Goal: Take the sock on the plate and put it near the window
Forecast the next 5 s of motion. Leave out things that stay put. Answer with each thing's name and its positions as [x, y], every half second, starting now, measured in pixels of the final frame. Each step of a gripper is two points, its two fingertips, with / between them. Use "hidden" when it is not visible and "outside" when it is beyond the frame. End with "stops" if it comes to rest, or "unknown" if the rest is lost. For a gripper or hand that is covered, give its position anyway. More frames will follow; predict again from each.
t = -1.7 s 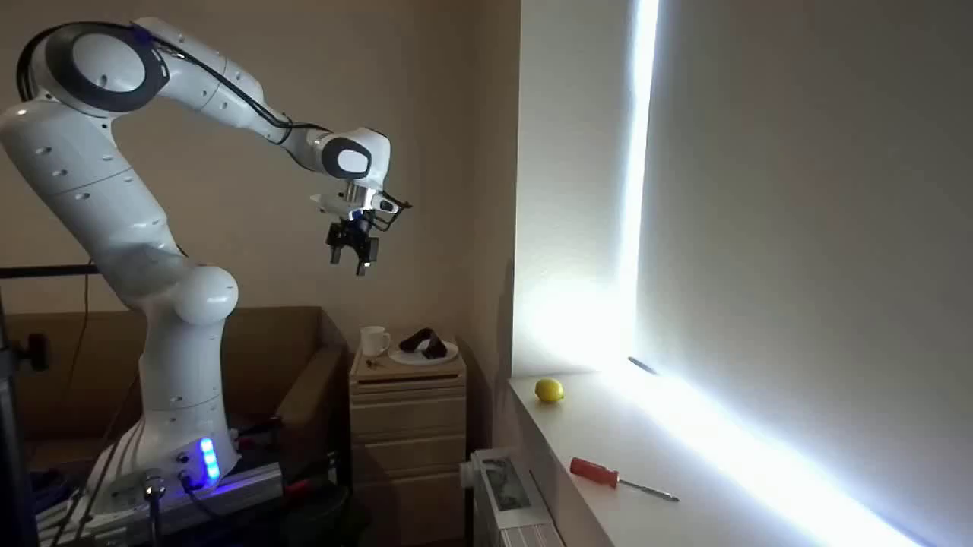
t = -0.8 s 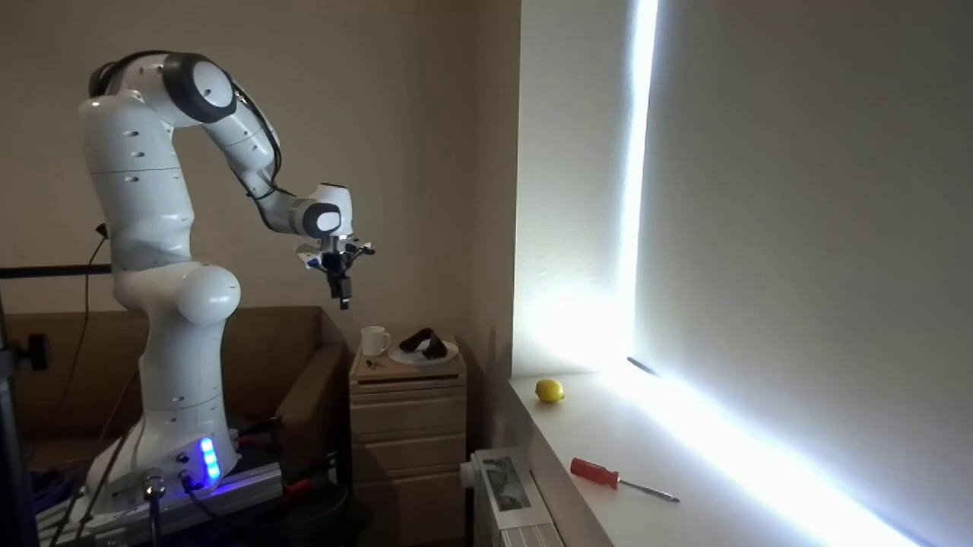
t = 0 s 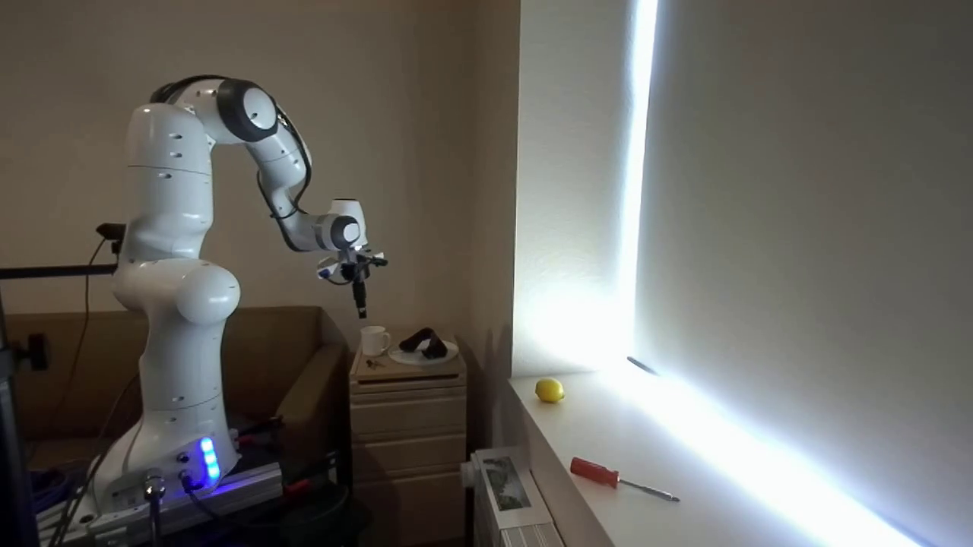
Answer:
black sock: [423, 343] [423, 343] [423, 343] [423, 343] [423, 343] [423, 343] [423, 343] [424, 343] [426, 324] [429, 301] [438, 308]
gripper: [364, 317]/[362, 307] [397, 298]/[403, 286] [401, 305]/[410, 293] [395, 336]/[411, 325] [420, 329]/[436, 315] [423, 334]/[439, 320] [419, 340]/[432, 330] [422, 338]/[425, 336] [429, 315]/[430, 314] [433, 280]/[434, 280] [446, 288]/[447, 288]

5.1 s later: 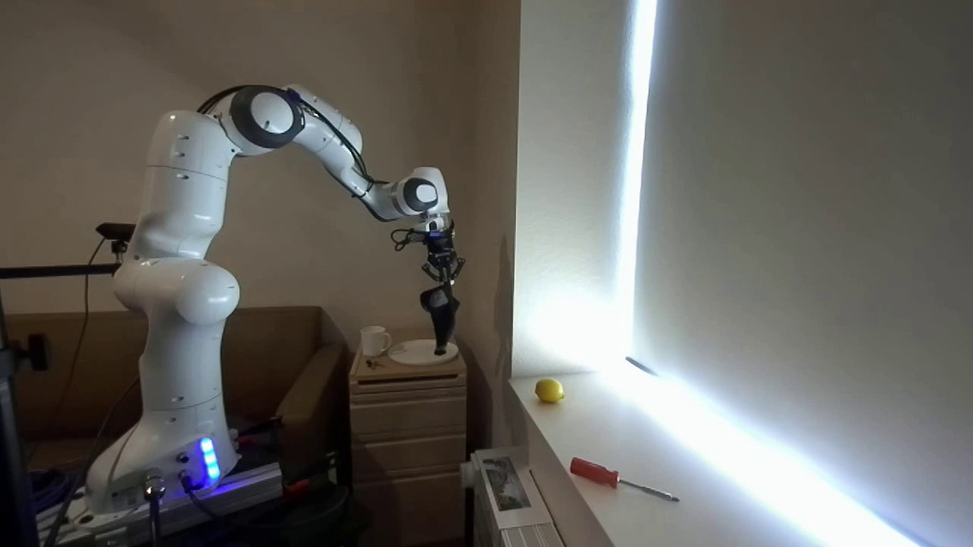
black sock: [441, 313] [469, 334] [480, 340] [544, 361] [579, 396] [576, 410] [574, 426] [577, 424] [577, 403] [578, 392] [576, 426]
gripper: [449, 294]/[451, 294] [479, 312]/[481, 311] [494, 321]/[496, 321] [556, 336]/[558, 336] [602, 375]/[604, 375] [583, 404]/[584, 404] [565, 418]/[565, 419] [571, 451]/[571, 452] [585, 370]/[585, 370] [586, 378]/[586, 379] [580, 424]/[580, 427]

